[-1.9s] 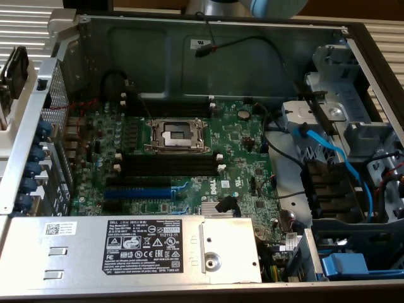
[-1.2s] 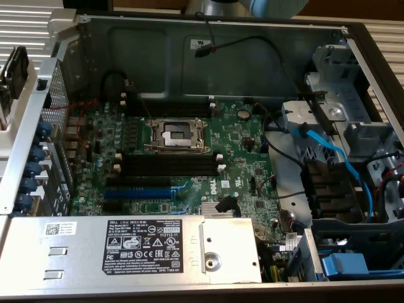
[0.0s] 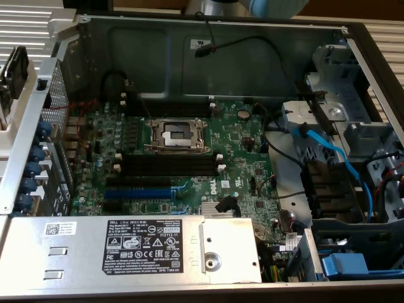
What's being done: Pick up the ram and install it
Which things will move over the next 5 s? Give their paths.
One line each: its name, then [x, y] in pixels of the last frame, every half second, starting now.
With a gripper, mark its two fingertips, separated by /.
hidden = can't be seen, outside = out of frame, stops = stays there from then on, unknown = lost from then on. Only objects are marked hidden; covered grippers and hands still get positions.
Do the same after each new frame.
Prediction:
green RAM stick: hidden hidden hidden hidden hidden hidden hidden hidden hidden [43, 1] [61, 1]

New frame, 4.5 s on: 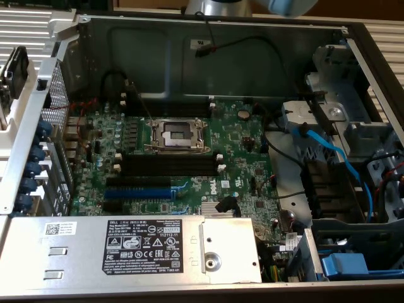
green RAM stick: [43, 1] [61, 1] [79, 1] [96, 1] [108, 1] [129, 2] [141, 2] [147, 2] [151, 3] [155, 3] [161, 2]

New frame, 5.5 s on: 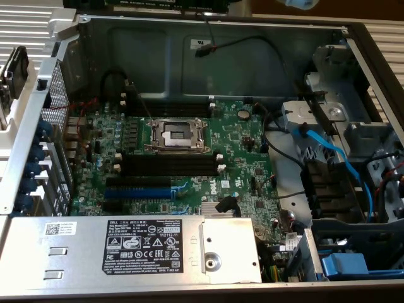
green RAM stick: [164, 1] [166, 7] [168, 12] [170, 17] [171, 21] [172, 26] [173, 32] [174, 38] [175, 45] [175, 53] [174, 61]
gripper: outside outside [163, 7]/[163, 8] [165, 13]/[165, 15] [167, 17]/[167, 18] [168, 20]/[168, 21] [170, 26]/[170, 28] [171, 32]/[171, 34] [171, 39]/[171, 40] [171, 46]/[171, 48] [171, 55]/[171, 56]

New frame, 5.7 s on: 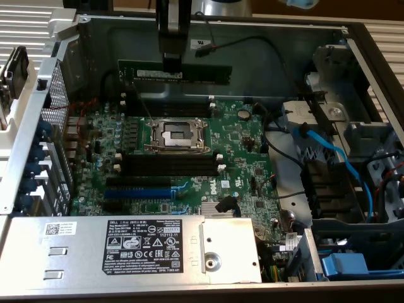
green RAM stick: [174, 72] [174, 75] [175, 77] [175, 80] [175, 82] [175, 85] [175, 88] [176, 97] [178, 106] [179, 112] [178, 116]
gripper: [171, 67]/[171, 68] [171, 73]/[171, 74] [171, 73]/[171, 74] [171, 74]/[171, 75] [171, 77]/[171, 78] [171, 80]/[171, 81] [171, 83]/[171, 84] [171, 92]/[171, 93] [174, 101]/[174, 102] [176, 107]/[176, 108] [175, 111]/[175, 112]

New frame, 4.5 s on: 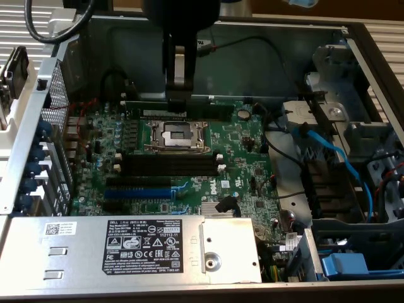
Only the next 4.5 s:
green RAM stick: [179, 112] [178, 116] [177, 120] [174, 123] [172, 125] [170, 125] [169, 126] [170, 128] [171, 129] [172, 131]
gripper: [176, 107]/[176, 108] [175, 111]/[175, 112] [174, 116]/[174, 117] [171, 119]/[171, 120] [170, 121]/[170, 123] [168, 122]/[168, 123] [165, 123]/[165, 124] [168, 124]/[168, 126] stops

